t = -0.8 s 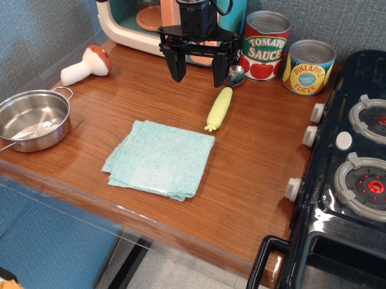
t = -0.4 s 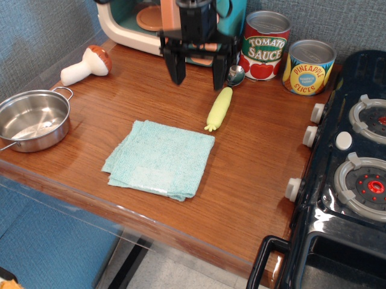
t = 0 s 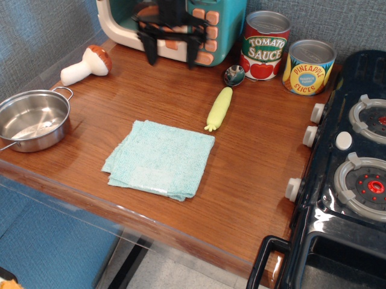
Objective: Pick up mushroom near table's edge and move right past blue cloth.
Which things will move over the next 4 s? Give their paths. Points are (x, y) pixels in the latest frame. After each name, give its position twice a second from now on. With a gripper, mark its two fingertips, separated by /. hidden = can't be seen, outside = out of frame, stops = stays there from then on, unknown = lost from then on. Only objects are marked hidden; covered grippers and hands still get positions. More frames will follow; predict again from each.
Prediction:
white and brown toy mushroom: (89, 66) (89, 66) (89, 66) (89, 66) (89, 68) (104, 58) (158, 78) (180, 120) (203, 161)
black robot gripper: (152, 64)/(191, 69) (125, 60)/(164, 64) (98, 55)/(137, 58) (71, 51)/(110, 53) (80, 67)/(111, 67) (102, 58)/(122, 58) (153, 79)/(169, 82) (174, 121)/(189, 127) (195, 162)/(210, 171)

